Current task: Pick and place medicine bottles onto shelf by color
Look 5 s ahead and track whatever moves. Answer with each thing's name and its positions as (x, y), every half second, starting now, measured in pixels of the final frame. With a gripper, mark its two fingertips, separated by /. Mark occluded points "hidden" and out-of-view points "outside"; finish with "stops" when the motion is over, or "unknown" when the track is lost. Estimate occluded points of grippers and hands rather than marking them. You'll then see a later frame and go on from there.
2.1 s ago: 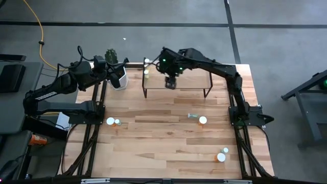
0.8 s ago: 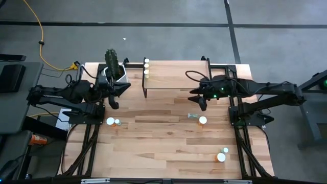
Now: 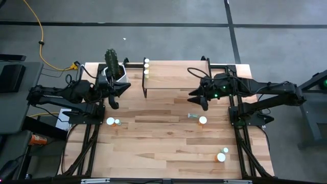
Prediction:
orange pill bottle with white cap: (202, 122) (202, 122) (202, 122) (202, 122) (202, 122) hidden hidden hidden hidden (155, 84) hidden
robot's left gripper: (131, 84)/(131, 84) (131, 84)/(131, 84) (131, 84)/(131, 84) (130, 83)/(130, 83) (130, 83)/(130, 83) (130, 83)/(130, 83) (130, 83)/(130, 83) (130, 83)/(130, 83) (138, 81)/(138, 81) (151, 82)/(151, 82) (154, 85)/(154, 85)
robot's right gripper: (188, 101)/(189, 96) (196, 108)/(199, 104) (200, 110)/(205, 103) (199, 115)/(206, 109) (199, 123)/(207, 116) (200, 124)/(207, 118) (202, 125)/(206, 121) (182, 107)/(186, 102) (162, 86)/(165, 80) (157, 88)/(159, 82) (155, 86)/(157, 80)

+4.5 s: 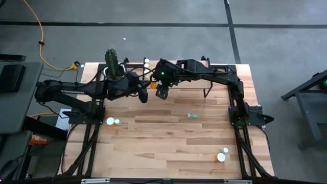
orange pill bottle with white cap: (155, 84) hidden hidden hidden hidden hidden hidden hidden hidden (157, 64) (157, 64)
robot's left gripper: (151, 82)/(151, 82) (154, 85)/(154, 85) (134, 74)/(134, 74) (127, 69)/(127, 69) (129, 70)/(129, 70) (129, 69)/(129, 69) (129, 69)/(129, 69) (129, 69)/(129, 69) (129, 69)/(129, 69) (129, 70)/(129, 70) (134, 86)/(134, 86)
robot's right gripper: (157, 88)/(159, 82) (155, 86)/(157, 80) (152, 73)/(155, 67) (152, 67)/(157, 63) (154, 62)/(159, 58) (155, 63)/(159, 59) (154, 64)/(158, 60) (153, 64)/(159, 59) (152, 64)/(158, 58) (161, 70)/(165, 62) (174, 100)/(177, 93)

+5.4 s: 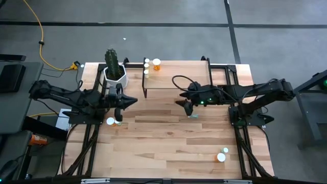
orange pill bottle with white cap: (111, 122) (111, 122) (111, 122) hidden hidden hidden hidden (109, 129) hidden hidden hidden
robot's left gripper: (138, 100)/(138, 100) (127, 100)/(128, 108) (112, 115)/(112, 124) (112, 119)/(112, 128) (111, 119)/(112, 128) (110, 127)/(109, 137) (109, 132)/(103, 141) (111, 127)/(105, 134) (112, 129)/(108, 134) (115, 137)/(113, 139) (107, 141)/(105, 148)

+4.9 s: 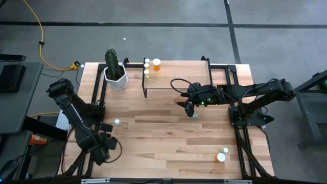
robot's left gripper: (108, 142)/(107, 146) (110, 139)/(107, 149) (110, 135)/(108, 144) (111, 135)/(108, 144) (111, 136)/(109, 142) (113, 139)/(111, 145) (130, 123)/(129, 129) (142, 114)/(142, 122) (157, 126)/(158, 139) (155, 133)/(156, 145) (151, 133)/(153, 144)
robot's right gripper: (177, 103)/(180, 96) (177, 103)/(180, 96) (177, 103)/(180, 96) (177, 103)/(180, 96) (177, 103)/(180, 96) (177, 103)/(180, 96) (176, 103)/(180, 96) (177, 103)/(180, 96) (183, 103)/(186, 95) (187, 103)/(190, 96) (187, 103)/(190, 95)

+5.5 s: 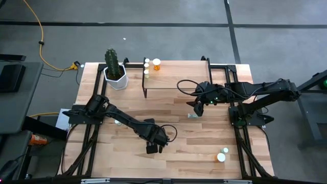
orange pill bottle with white cap: hidden hidden hidden (157, 99) (159, 100) (159, 100) (160, 99) (164, 97) (173, 91) (165, 81) (157, 68)
robot's left gripper: (152, 134)/(153, 140) (151, 114)/(152, 121) (153, 97)/(155, 104) (153, 96)/(155, 104) (158, 96)/(159, 104) (157, 96)/(158, 104) (157, 96)/(158, 103) (155, 93)/(156, 104) (142, 87)/(147, 94) (147, 78)/(149, 86) (152, 71)/(153, 80)
robot's right gripper: (187, 103)/(190, 95) (180, 108)/(181, 99) (160, 108)/(161, 99) (159, 103)/(162, 94) (158, 105)/(160, 96) (158, 104)/(160, 97) (158, 103)/(160, 97) (167, 97)/(168, 91) (172, 94)/(174, 89) (173, 75)/(173, 71) (161, 71)/(160, 67)

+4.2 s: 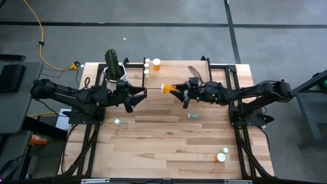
orange pill bottle with white cap: (170, 89) (162, 76) (155, 70) (151, 71) (151, 72) (151, 72) (150, 72) (154, 73) (160, 74) (158, 72) (156, 71)
robot's left gripper: (145, 88)/(147, 95) (150, 76)/(151, 83) (152, 69)/(153, 79) (151, 66)/(152, 76) (151, 66)/(152, 75) (151, 67)/(152, 73) (151, 66)/(152, 72) (145, 66)/(148, 71) (161, 70)/(166, 75) (156, 66)/(162, 68) (154, 69)/(160, 71)
robot's right gripper: (170, 90)/(171, 86) (169, 71)/(169, 67) (157, 72)/(156, 68) (155, 74)/(154, 70) (155, 75)/(153, 71) (155, 75)/(153, 70) (156, 72)/(154, 66) (169, 61)/(170, 52) (178, 60)/(182, 52) stops

